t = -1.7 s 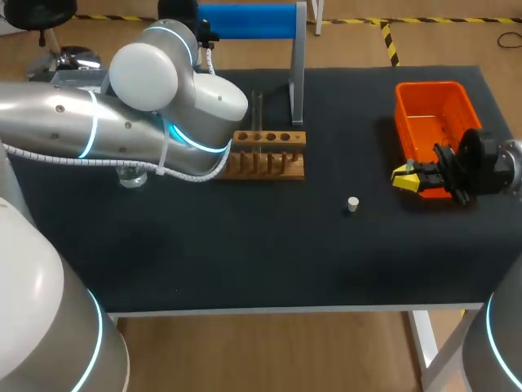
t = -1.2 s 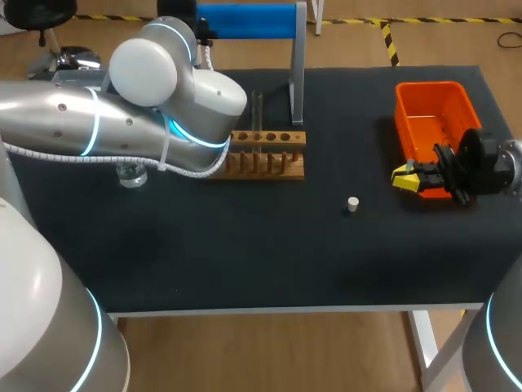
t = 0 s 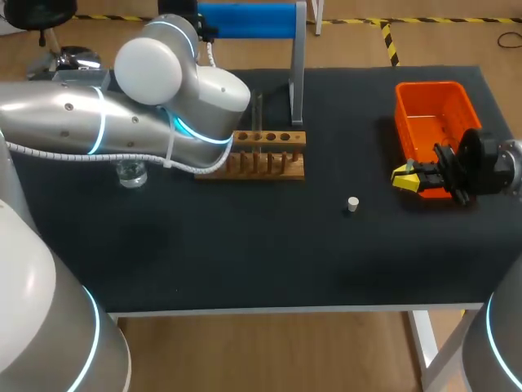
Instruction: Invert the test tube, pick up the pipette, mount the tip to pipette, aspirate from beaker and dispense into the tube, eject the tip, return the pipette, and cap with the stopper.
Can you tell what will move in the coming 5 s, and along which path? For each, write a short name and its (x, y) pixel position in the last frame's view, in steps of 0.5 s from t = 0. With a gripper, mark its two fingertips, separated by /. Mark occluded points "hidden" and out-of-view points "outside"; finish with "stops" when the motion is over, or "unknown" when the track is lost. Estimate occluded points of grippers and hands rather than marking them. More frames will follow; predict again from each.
white and blue pipette: hidden (201, 34) (195, 35) (185, 37) (193, 39) (229, 52) (265, 68) (295, 78) (311, 80) stops
robot's left gripper: (185, 16)/(196, 16) outside outside/(206, 1) (190, 12)/(200, 18) (189, 13)/(198, 19) (234, 30)/(241, 39) (274, 41)/(278, 50) (307, 51)/(310, 61) (325, 51)/(328, 59) stops

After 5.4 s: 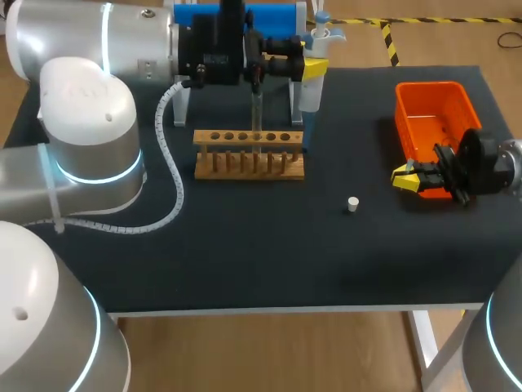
white and blue pipette: (314, 78) (314, 78) (313, 70) (313, 62) stops
translucent blue pipette tip: (407, 174) (407, 174) (407, 174) (407, 174) (407, 174) (407, 174) (387, 168) (360, 160) (333, 154) (317, 152) (310, 152)
robot's left gripper: (325, 52)/(328, 62) (325, 52)/(328, 62) (326, 43)/(329, 53) (325, 32)/(328, 42) stops
robot's right gripper: (391, 180)/(390, 178) (391, 180)/(390, 178) (391, 180)/(390, 178) (391, 180)/(390, 178) (391, 180)/(390, 178) (391, 180)/(390, 178) (376, 177)/(375, 175) (346, 168)/(345, 166) (318, 162)/(317, 160) (301, 162)/(301, 159) (293, 163)/(292, 161)

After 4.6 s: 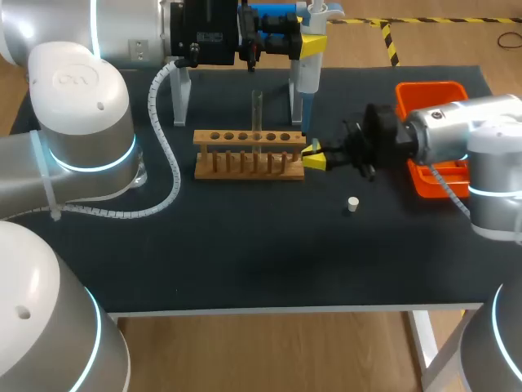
translucent blue pipette tip: (314, 152) (309, 153) (305, 153) (303, 153) (303, 153) (303, 151) (303, 149) (302, 148) (301, 147) stops
robot's right gripper: (300, 161)/(299, 159) (292, 163)/(291, 161) (287, 163)/(287, 160) (289, 162)/(288, 160) (288, 162)/(288, 160) (288, 160)/(287, 158) (287, 157)/(286, 155) (287, 156)/(286, 154) (285, 155)/(284, 153) (284, 154)/(283, 152) (284, 146)/(283, 144)

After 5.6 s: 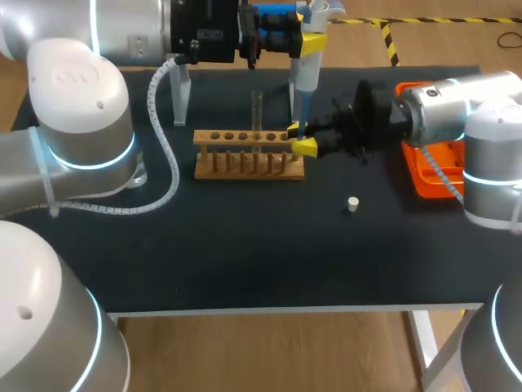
white and blue pipette: (310, 56) (310, 57) (310, 57) (299, 56) (248, 51) (177, 53) (116, 60) (112, 60) stops
translucent blue pipette tip: (299, 143) (300, 146) (300, 146) (288, 146) (241, 139) (182, 135) (130, 136) stops
robot's left gripper: (324, 27)/(327, 36) (323, 29)/(326, 38) (323, 29)/(326, 38) (323, 28)/(326, 38) (255, 24)/(260, 33) (169, 26)/(174, 34) (116, 33)/(122, 40) (110, 34)/(116, 42) stops
robot's right gripper: (288, 146)/(284, 136) (331, 187)/(315, 152) (358, 198)/(343, 159) (358, 198)/(343, 159) (358, 198)/(343, 159) (358, 198)/(343, 159) (358, 198)/(343, 159) (358, 198)/(343, 159) (358, 198)/(343, 159) (353, 199)/(339, 160) (291, 194)/(285, 155)

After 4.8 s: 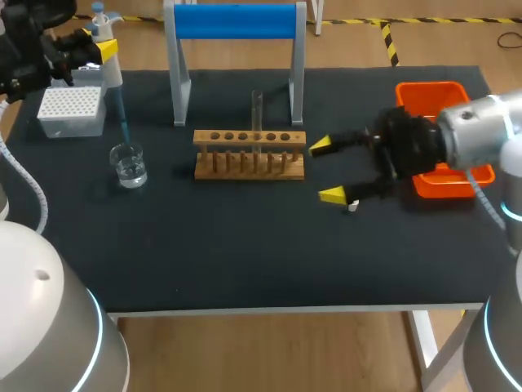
robot's right gripper: (316, 195)/(307, 156) (257, 192)/(255, 153) (217, 195)/(222, 159) (200, 197)/(209, 162) (182, 196)/(192, 163) (174, 192)/(184, 159) (174, 192)/(185, 159) (174, 192)/(185, 159) (177, 188)/(189, 155) (168, 189)/(182, 157) (168, 189)/(182, 157)

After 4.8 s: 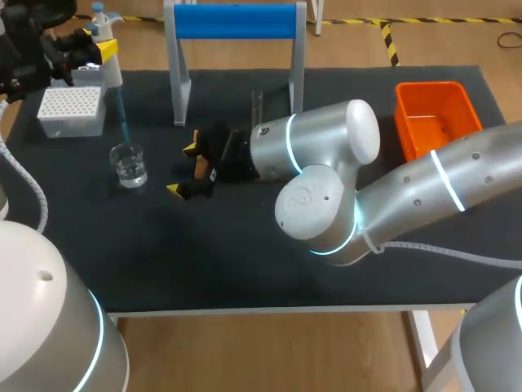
white and blue pipette: (110, 60) (110, 66) (109, 75) (108, 82) (109, 86) (109, 88) (110, 91) (111, 93) (112, 95) stops
translucent blue pipette tip: (127, 136) (127, 140) (127, 146) (127, 150) (127, 152) (128, 155) (129, 156) (129, 158) (130, 160) stops
robot's left gripper: (108, 34)/(115, 41) (109, 39)/(115, 46) (108, 49)/(115, 56) (106, 56)/(113, 63) (107, 61)/(114, 68) (107, 65)/(114, 71) (107, 67)/(114, 73) (107, 71)/(114, 76) (109, 73)/(116, 79) stops

